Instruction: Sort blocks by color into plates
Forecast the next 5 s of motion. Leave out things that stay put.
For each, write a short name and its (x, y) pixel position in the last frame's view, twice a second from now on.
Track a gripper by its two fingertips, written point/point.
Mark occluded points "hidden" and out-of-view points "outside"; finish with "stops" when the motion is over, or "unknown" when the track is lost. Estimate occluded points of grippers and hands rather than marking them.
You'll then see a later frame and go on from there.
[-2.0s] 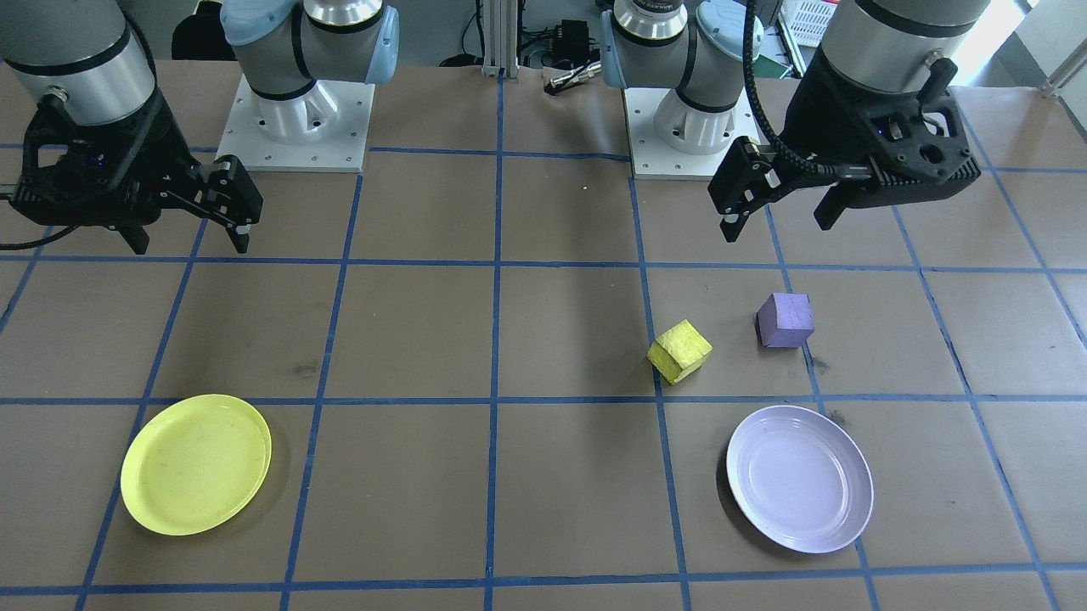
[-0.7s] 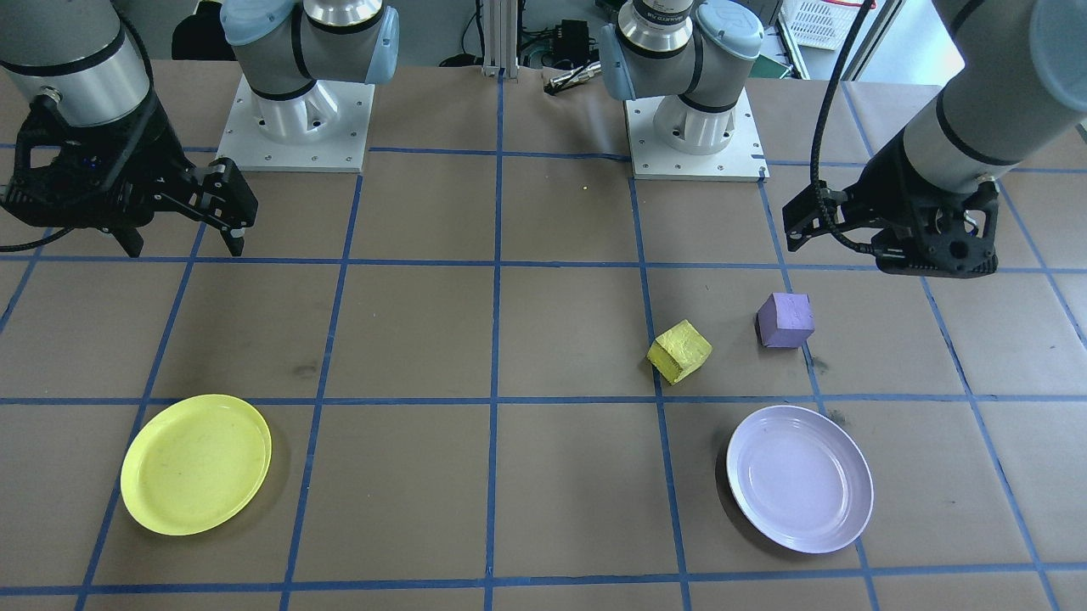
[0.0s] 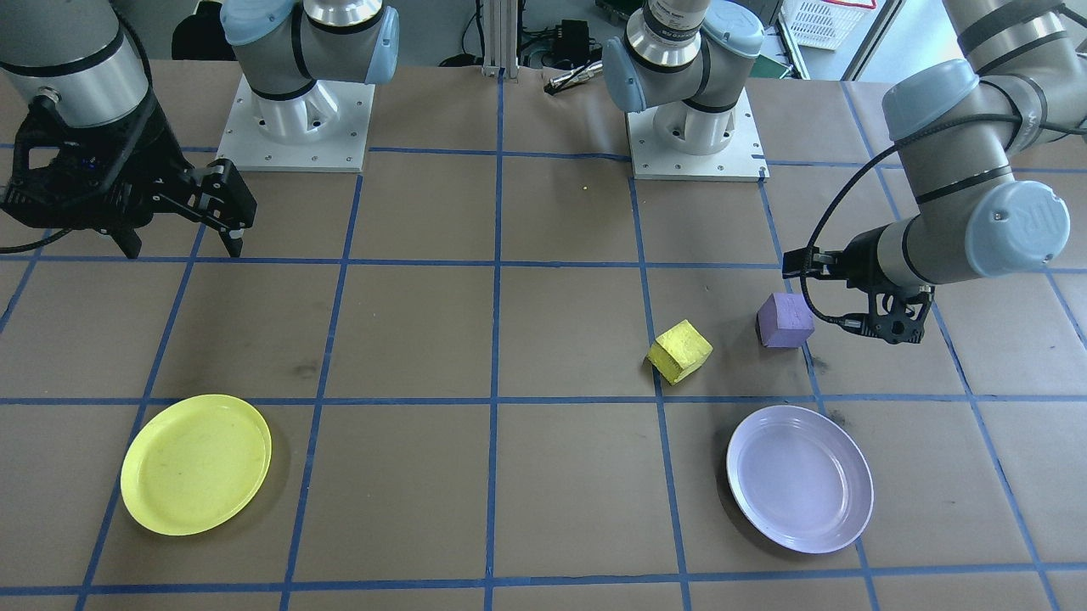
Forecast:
purple block: (785, 319) (785, 319) (785, 319) (785, 319) (785, 319) (785, 319) (785, 319) (787, 319) (800, 356) (815, 402) (830, 447)
right gripper: (786, 277)/(793, 255) (781, 301)/(783, 273) (775, 325)/(773, 292) (773, 335)/(769, 303) (773, 333)/(773, 309) (773, 332)/(773, 309) (773, 331)/(773, 309) (776, 331)/(776, 308) (791, 369)/(790, 344) (808, 416)/(806, 389) (826, 463)/(823, 434)

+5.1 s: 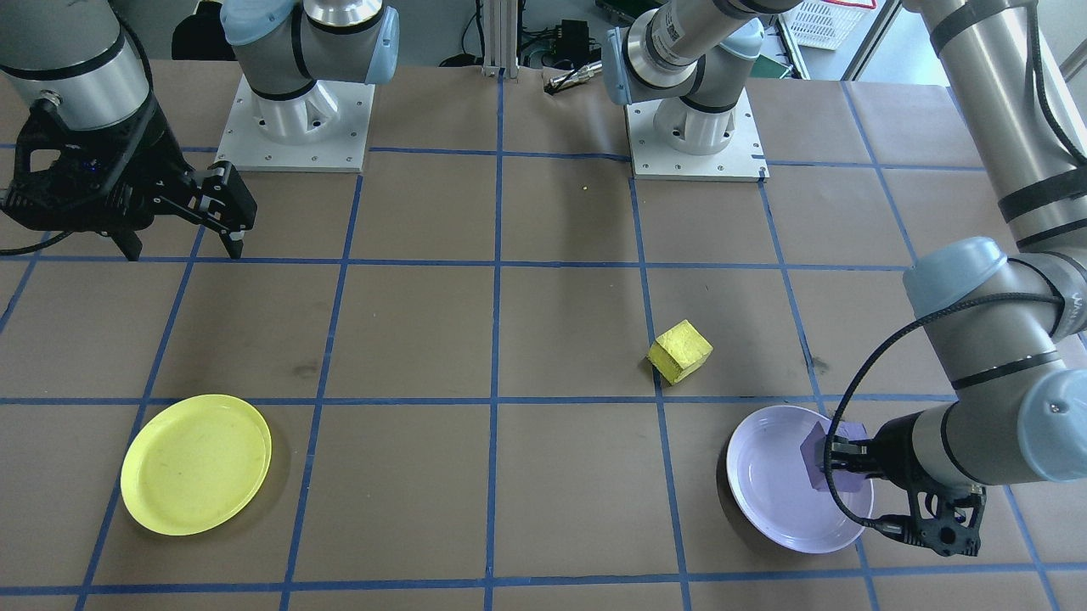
purple block: (832, 455) (805, 495) (792, 501) (784, 497) (776, 493) stops
right gripper: (829, 470)/(825, 441) (818, 482)/(816, 454) (794, 465)/(794, 438) (765, 438)/(768, 413) (736, 411)/(743, 389) (723, 393)/(727, 370) (713, 376)/(715, 353) (701, 366)/(703, 340) (682, 370)/(691, 337) (674, 370)/(687, 335) (673, 366)/(687, 333)

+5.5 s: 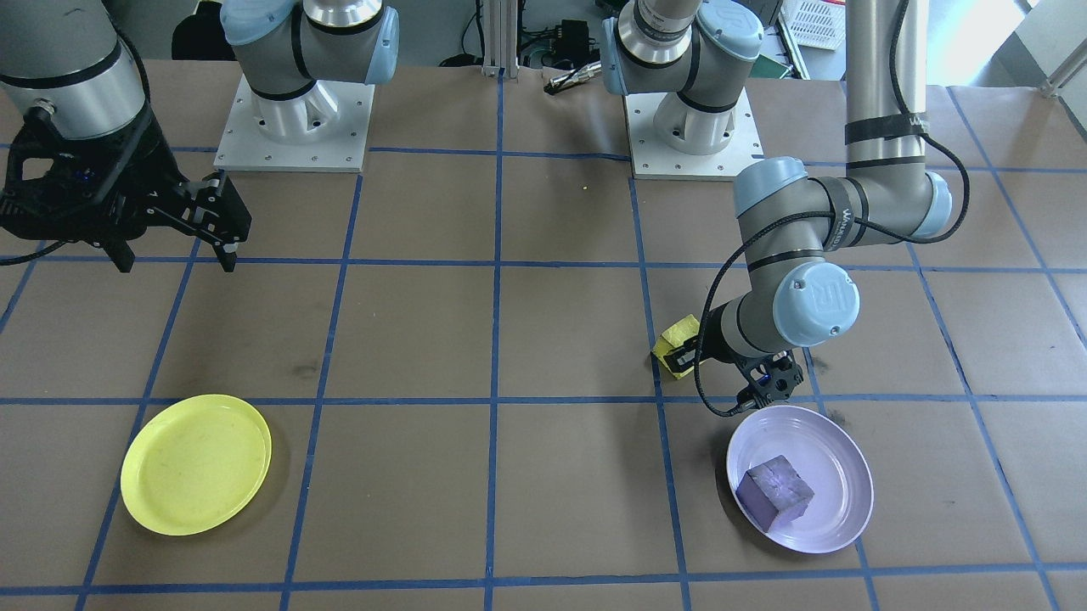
yellow block: (683, 346) (684, 346) (684, 346) (684, 346) (668, 341) (609, 322) (550, 302) (521, 299) (498, 299) (484, 305) (472, 312)
right gripper: (673, 363)/(688, 331) (673, 363)/(689, 331) (674, 363)/(689, 331) (674, 363)/(690, 331) (656, 356)/(675, 328) (592, 329)/(624, 316) (527, 302)/(572, 304) (497, 297)/(544, 301) (474, 297)/(520, 301) (460, 303)/(506, 307) (448, 311)/(494, 315)

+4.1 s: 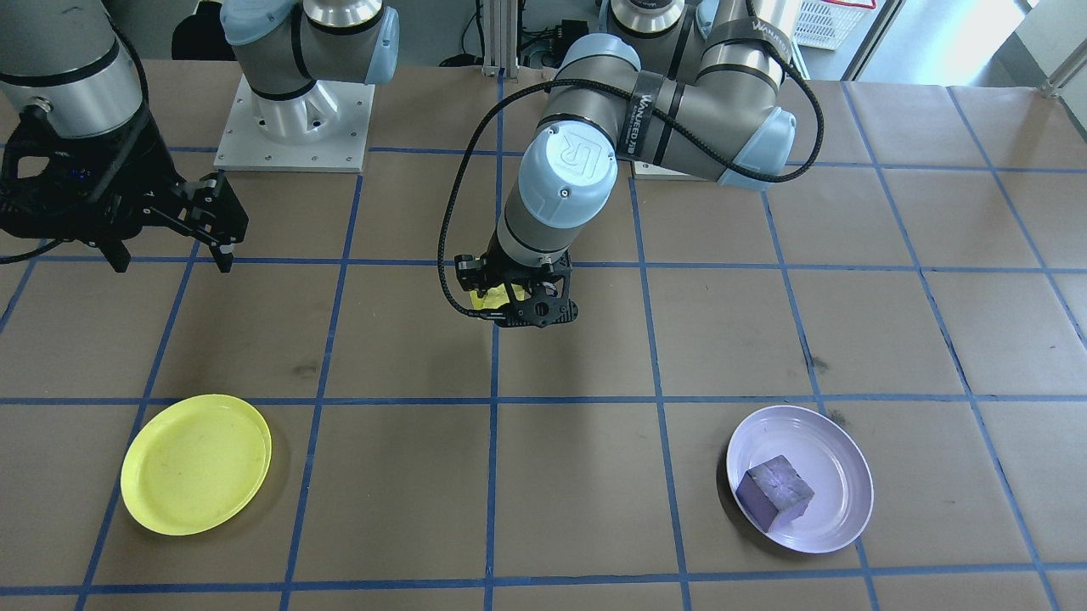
yellow block: (494, 299) (482, 306) (469, 314) (460, 319) (459, 318) (459, 317) (456, 324) (451, 337) (447, 350) stops
left gripper: (121, 272)/(224, 272) (119, 271)/(224, 271) (118, 270)/(223, 270) (118, 270)/(223, 270) (123, 268)/(227, 268) (123, 267)/(227, 267) (128, 270)/(230, 269) (137, 276)/(239, 274) (149, 282)/(249, 278) (190, 284)/(288, 275) (266, 296)/(355, 280)
right gripper: (470, 297)/(516, 300) (458, 304)/(504, 309) (446, 312)/(491, 317) (436, 317)/(482, 322) (435, 314)/(481, 320) (435, 314)/(481, 319) (430, 317)/(481, 322) (420, 322)/(483, 329) (416, 328)/(489, 335) (484, 332)/(558, 337) (546, 326)/(622, 331)

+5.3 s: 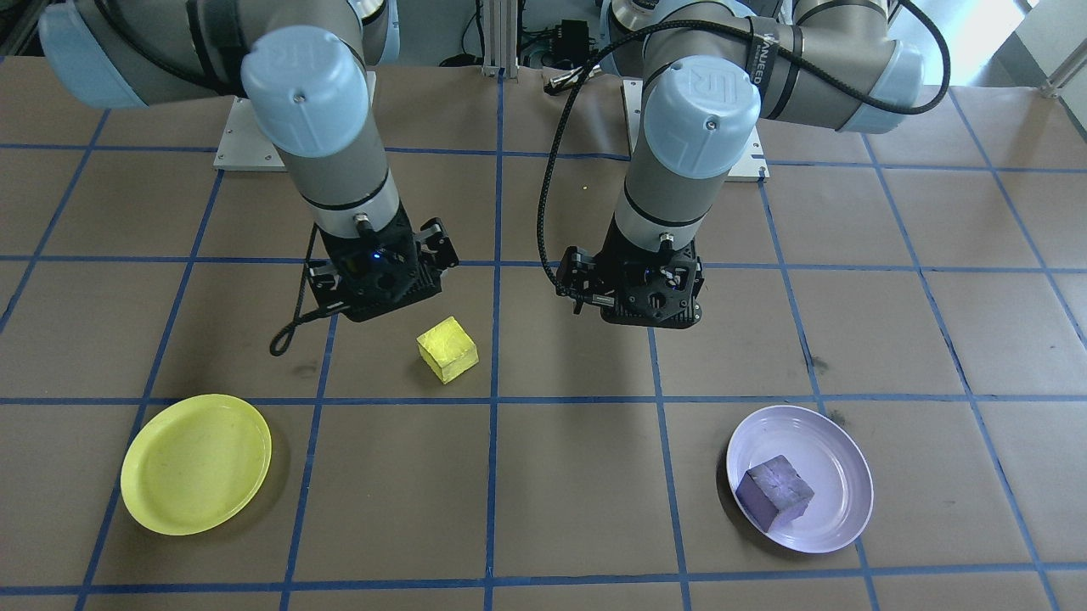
yellow block: (447, 350) (447, 350) (447, 350) (447, 350) (447, 350) (447, 350) (441, 351) (340, 372) (240, 395) (184, 437) (194, 444)
left gripper: (362, 317)/(437, 294) (399, 350)/(468, 331) (413, 360)/(474, 341) (421, 364)/(471, 344) (428, 367)/(469, 346) (429, 366)/(468, 346) (424, 366)/(462, 347) (316, 381)/(364, 364) (212, 399)/(269, 383) (157, 445)/(211, 423) (163, 456)/(219, 425)
right gripper: (577, 311)/(656, 316) (584, 309)/(664, 313) (589, 309)/(669, 312) (594, 309)/(672, 312) (598, 309)/(676, 312) (600, 303)/(680, 305) (601, 297)/(683, 299) (604, 297)/(685, 299) (607, 297)/(688, 298) (611, 293)/(695, 295) (612, 291)/(696, 292)

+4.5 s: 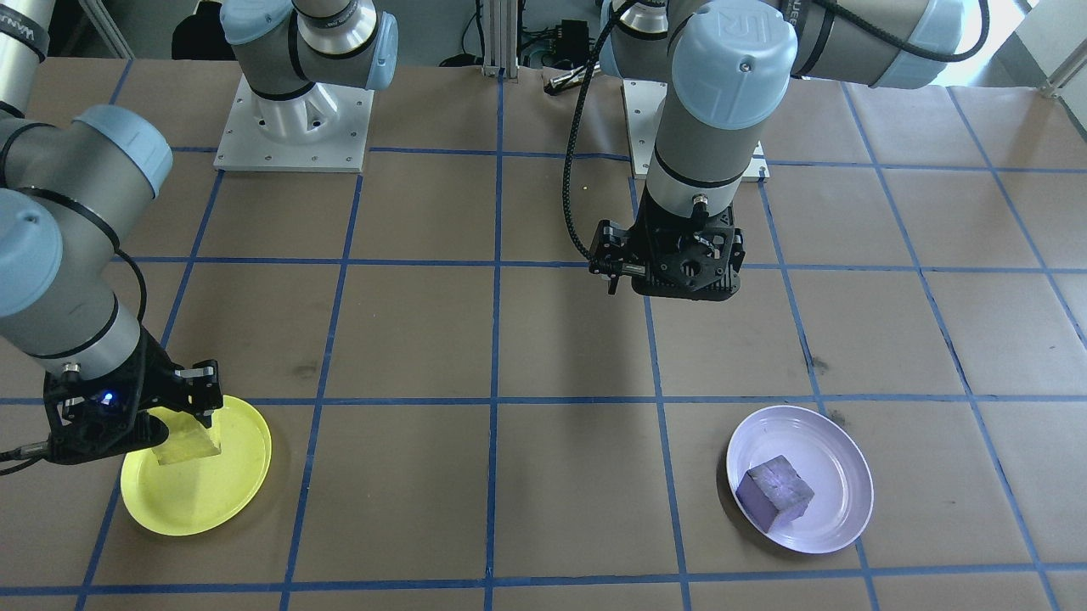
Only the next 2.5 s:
yellow block: (183, 436) (193, 443) (203, 450) stops
left gripper: (156, 445)/(211, 423) (162, 455)/(218, 425) (169, 465)/(226, 427) (141, 417)/(214, 391) (105, 317)/(199, 316) (126, 219)/(223, 229)

